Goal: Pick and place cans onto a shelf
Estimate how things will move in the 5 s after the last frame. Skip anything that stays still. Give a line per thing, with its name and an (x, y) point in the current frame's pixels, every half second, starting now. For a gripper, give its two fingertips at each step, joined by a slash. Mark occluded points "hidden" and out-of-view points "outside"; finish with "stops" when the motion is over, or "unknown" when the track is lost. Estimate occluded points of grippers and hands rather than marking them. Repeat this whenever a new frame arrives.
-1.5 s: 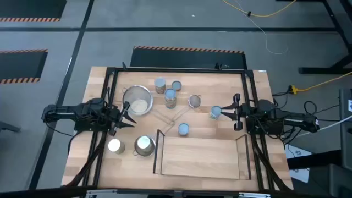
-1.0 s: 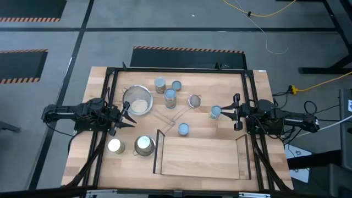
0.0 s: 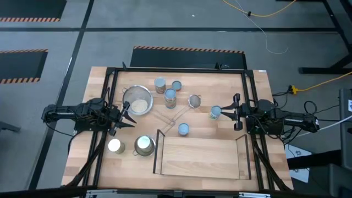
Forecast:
robot's left gripper: (136, 124)/(135, 127) (137, 121)/(136, 124) (138, 120)/(137, 123) (136, 112)/(135, 116) (135, 108)/(134, 113) (142, 107)/(140, 112) (146, 114)/(147, 119) (135, 129)/(137, 133) (136, 133)/(139, 137) (138, 135)/(141, 139) (138, 135)/(140, 138)

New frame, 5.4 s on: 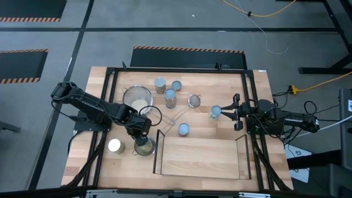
green-labelled can: (144, 144) (143, 142) (143, 140) (145, 136) (148, 130) (152, 121) (158, 114) (164, 122) (171, 127) (179, 126) (181, 124)
short can with blue-grey lid: (184, 130) (184, 130) (184, 130) (184, 130) (184, 130) (184, 130) (184, 130) (184, 130) (188, 130) (194, 130) (195, 130)
robot's left gripper: (139, 137)/(139, 137) (139, 137)/(139, 137) (142, 135)/(142, 135) (141, 132)/(141, 132) (144, 124)/(144, 124) (146, 114)/(146, 114) (154, 108)/(154, 108) (164, 111)/(164, 111) (168, 122)/(168, 122) stops
robot's right gripper: (221, 112)/(221, 109) (221, 112)/(220, 109) (221, 112)/(221, 109) (221, 112)/(221, 109) (221, 113)/(221, 108) (223, 111)/(223, 104) (225, 108)/(225, 100) (218, 104)/(219, 96) (208, 106)/(209, 97) (207, 107)/(207, 99) (204, 109)/(204, 101)

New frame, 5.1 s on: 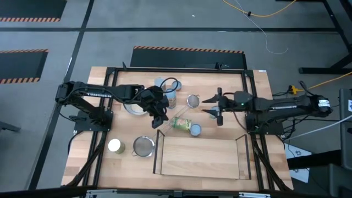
green-labelled can: (181, 124) (181, 124) (181, 124) (181, 124) (181, 124) (180, 124) (180, 125) (181, 125) (185, 123) (196, 124) (212, 133)
robot's right gripper: (202, 110)/(202, 102) (194, 118)/(193, 111) (192, 121)/(192, 114) (192, 123)/(190, 116) (190, 123)/(189, 116) (189, 123)/(188, 119) (188, 121)/(188, 121) (188, 121)/(188, 121) (190, 117)/(190, 117) (204, 114)/(204, 114) (222, 126)/(222, 126)

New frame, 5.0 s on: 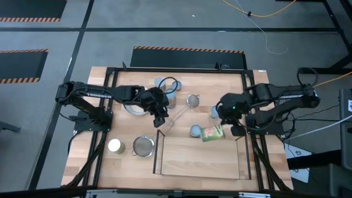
green-labelled can: (212, 133) (226, 148) stops
robot's left gripper: (168, 116)/(168, 116) (168, 118)/(168, 118) (168, 118)/(168, 118) (168, 118)/(168, 118) (168, 118)/(168, 118) (168, 118)/(168, 118) (168, 118)/(168, 118) (169, 118)/(169, 118) (160, 110)/(160, 110) (153, 114)/(153, 114) (153, 115)/(153, 115)
robot's right gripper: (222, 126)/(222, 126) (236, 141)/(236, 141) (232, 142)/(232, 142) (232, 142)/(232, 142) (232, 143)/(232, 142) (231, 143)/(232, 142) (227, 138)/(227, 136) (211, 133)/(211, 130) (203, 134)/(203, 129) (199, 137)/(199, 133) (196, 138)/(195, 133)

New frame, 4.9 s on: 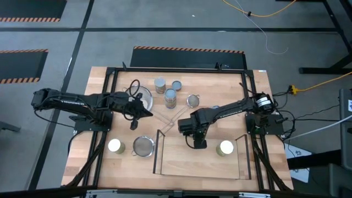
robot's right gripper: (197, 137)/(196, 133) (194, 137)/(194, 132) (194, 137)/(194, 132) (194, 137)/(194, 133) (194, 134)/(194, 134) (199, 135)/(199, 135) (210, 157)/(210, 157) (216, 167)/(216, 166) (225, 180)/(225, 179) (229, 175)/(229, 175) (230, 176)/(230, 174)

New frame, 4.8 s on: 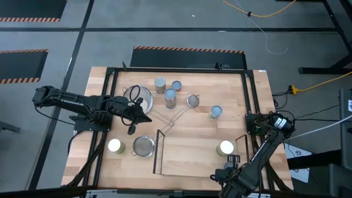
robot's left gripper: (152, 121)/(152, 121) (152, 121)/(152, 121) (152, 121)/(152, 121) (152, 121)/(152, 121) (154, 120)/(154, 120) (157, 113)/(156, 117) (167, 109)/(166, 113) (178, 100)/(178, 104) (174, 96)/(174, 100) stops
robot's right gripper: (230, 175)/(230, 175) (231, 175)/(231, 172) (232, 176)/(232, 171) (233, 180)/(233, 175) (208, 154)/(208, 149) (209, 128)/(209, 123) (211, 119)/(211, 115) (209, 121)/(209, 116) stops

